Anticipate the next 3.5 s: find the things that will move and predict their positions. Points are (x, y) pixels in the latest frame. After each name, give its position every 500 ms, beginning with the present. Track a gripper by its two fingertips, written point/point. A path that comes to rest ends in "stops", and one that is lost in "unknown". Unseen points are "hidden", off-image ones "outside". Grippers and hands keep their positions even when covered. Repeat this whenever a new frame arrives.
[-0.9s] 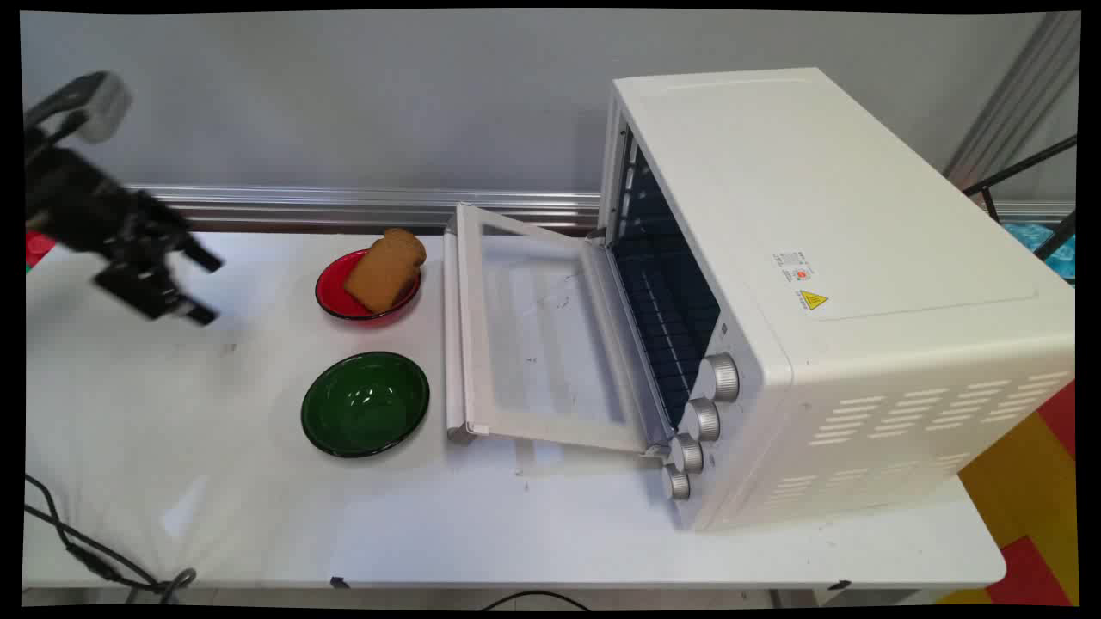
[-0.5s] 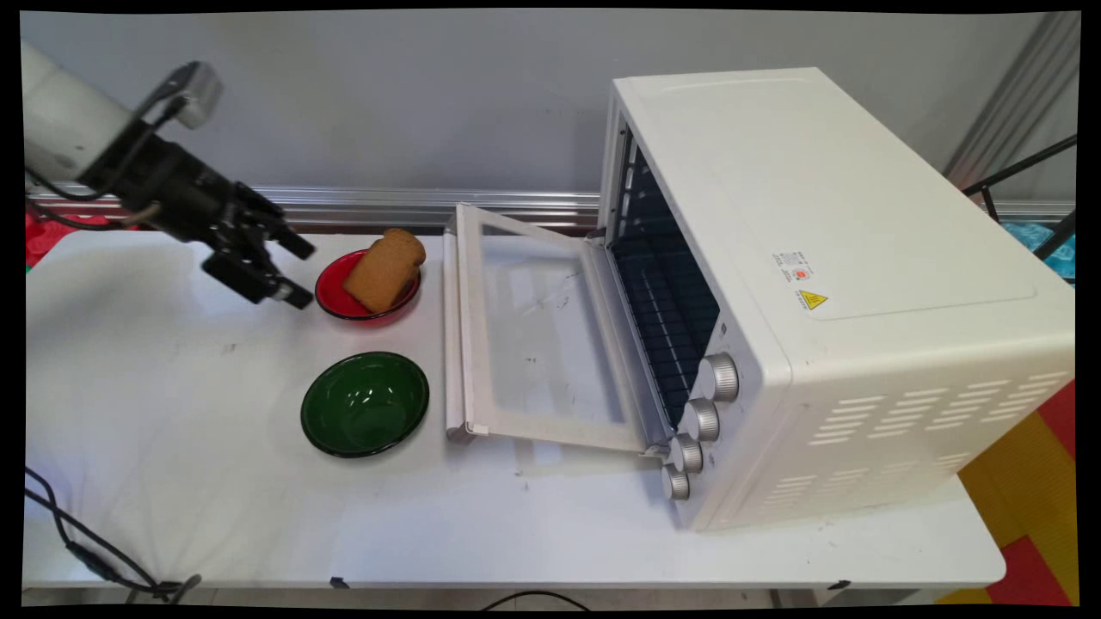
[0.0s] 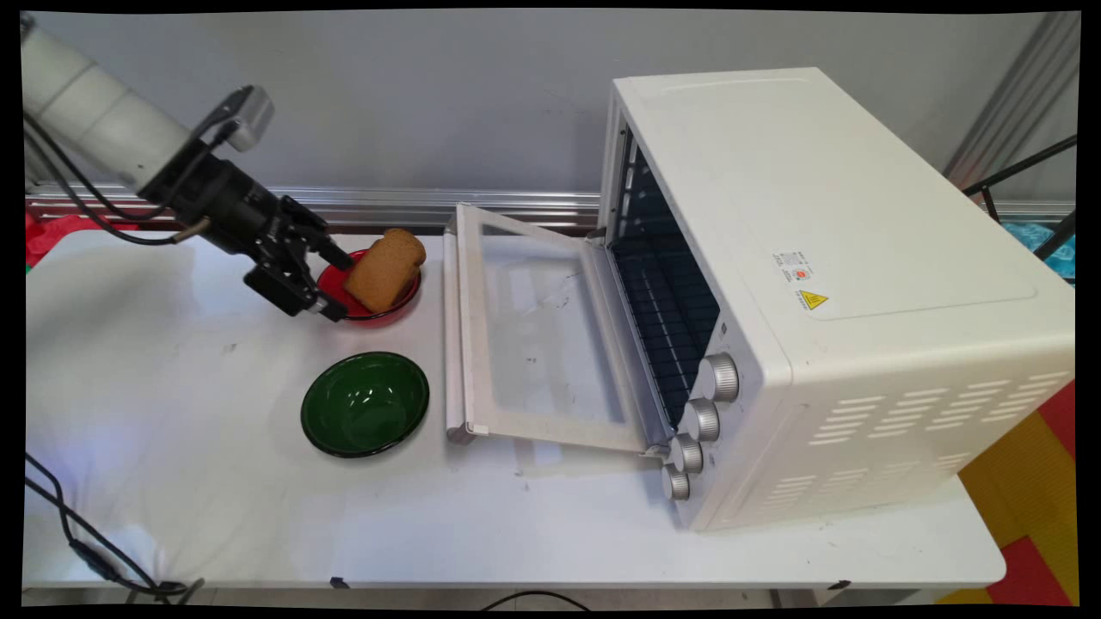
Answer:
white oven door with glass window: (538, 332) (538, 332) (538, 332) (538, 332) (538, 332) (541, 328) (546, 320) (551, 312)
black robot gripper: (351, 265)/(341, 316) (377, 279)/(362, 316) (388, 299)/(383, 309) (406, 314)/(401, 321) (431, 327)/(427, 334) (452, 326)/(449, 333) (470, 310)/(467, 317) (489, 293)/(485, 301)

